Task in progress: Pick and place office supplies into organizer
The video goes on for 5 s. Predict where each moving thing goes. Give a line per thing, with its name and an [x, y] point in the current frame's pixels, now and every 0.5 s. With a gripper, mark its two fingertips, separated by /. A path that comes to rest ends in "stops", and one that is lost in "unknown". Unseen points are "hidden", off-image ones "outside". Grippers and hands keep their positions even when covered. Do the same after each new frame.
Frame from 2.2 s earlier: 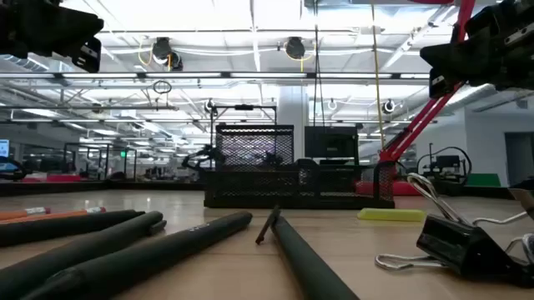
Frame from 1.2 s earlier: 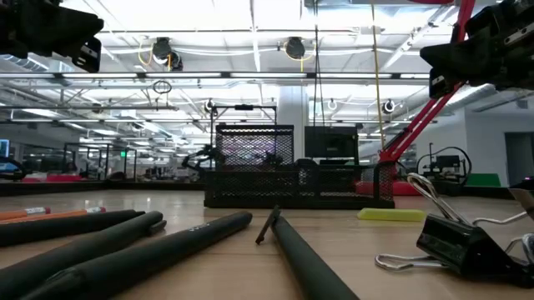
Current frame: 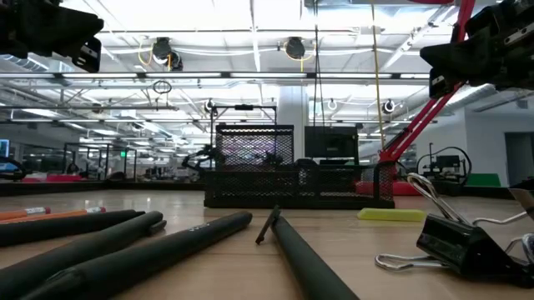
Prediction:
robot's left gripper: [100, 24]/[95, 20] [100, 24]/[95, 20] [100, 24]/[95, 20] [102, 25]/[97, 22] [106, 12]/[101, 8] [133, 60]/[131, 58] [142, 44]/[140, 42] [142, 25]/[140, 23] [142, 30]/[141, 28] stops
robot's right gripper: [423, 70]/[423, 70] [423, 70]/[423, 70] [423, 70]/[423, 70] [423, 70]/[423, 70] [423, 65]/[423, 65] [419, 45]/[419, 45] [395, 46]/[394, 47] outside [483, 75]/[470, 78] outside/[494, 135] outside/[518, 211]

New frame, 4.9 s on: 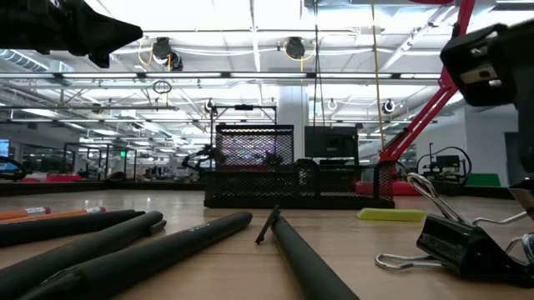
black binder clip: hidden hidden hidden [390, 32] [298, 77] [250, 122] [255, 145] [257, 167] [257, 190] [257, 196] [257, 196]
robot's right gripper: outside/[522, 197] outside/[529, 239] outside [409, 26]/[409, 26] [285, 72]/[285, 72] [240, 122]/[240, 122] [251, 145]/[251, 145] [253, 168]/[253, 168] [249, 165]/[252, 160] outside/[272, 9] [375, 11]/[353, 40]

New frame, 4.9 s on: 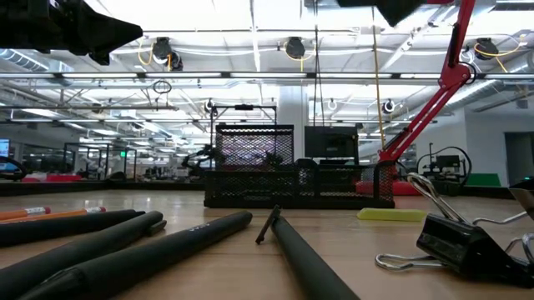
black binder clip: [529, 227] [529, 227] [529, 227] [527, 227] [508, 214] [423, 133] [334, 27] [273, 76] [247, 133] [247, 161] [249, 183]
black binder clip: [457, 240] [457, 240] [457, 240] [457, 240] [449, 240] [422, 238] stops
robot's right gripper: outside/[330, 18] [493, 103]/[427, 134] outside/[455, 184] outside/[480, 282] [512, 291]/[467, 277] [438, 152]/[434, 153] [345, 39]/[343, 41] [269, 81]/[269, 82] [251, 149]/[252, 148] [252, 178]/[253, 177] [249, 170]/[253, 167]

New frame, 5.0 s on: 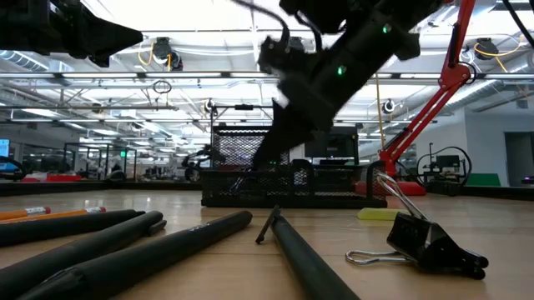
yellow eraser: [392, 215] [392, 215] [392, 215] [392, 215] [392, 215] [392, 215] [360, 179] [337, 208] [337, 214] stops
robot's right gripper: [249, 170]/[253, 167] [283, 80]/[282, 88] [348, 78]/[340, 87] [361, 162]/[355, 164] [371, 206]/[366, 202] [393, 255]/[390, 245] [371, 224]/[371, 224] [303, 139]/[303, 139] [328, 162]/[318, 164] [332, 236]/[316, 228] [324, 241]/[319, 237]

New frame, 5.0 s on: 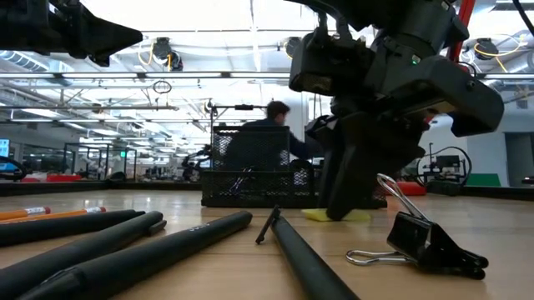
yellow eraser: [335, 215] [324, 189] [279, 146] [257, 131] [259, 147] [266, 158] [273, 167] [278, 179] [279, 183] stops
robot's right gripper: [324, 241]/[319, 237] [307, 197]/[303, 197] [266, 148]/[265, 148] [248, 134]/[248, 133] [250, 153]/[250, 152] [257, 162]/[258, 161] [262, 167]/[263, 166] [254, 161]/[258, 160] [251, 55]/[249, 63] outside [379, 113]/[331, 137]

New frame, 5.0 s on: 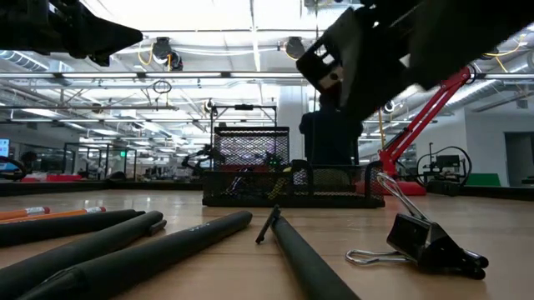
black binder clip: [422, 238] [422, 238] [406, 238] [414, 227] [305, 2] [258, 66] [243, 138] [238, 169] [235, 188] stops
robot's right gripper: [379, 113]/[331, 137] [372, 184]/[324, 198] [399, 245]/[351, 250] [379, 219]/[377, 220] outside [253, 59]/[253, 59] [239, 138]/[239, 138] [244, 172]/[244, 172] [242, 171]/[243, 167] [273, 35]/[273, 36] [356, 38]/[356, 38]

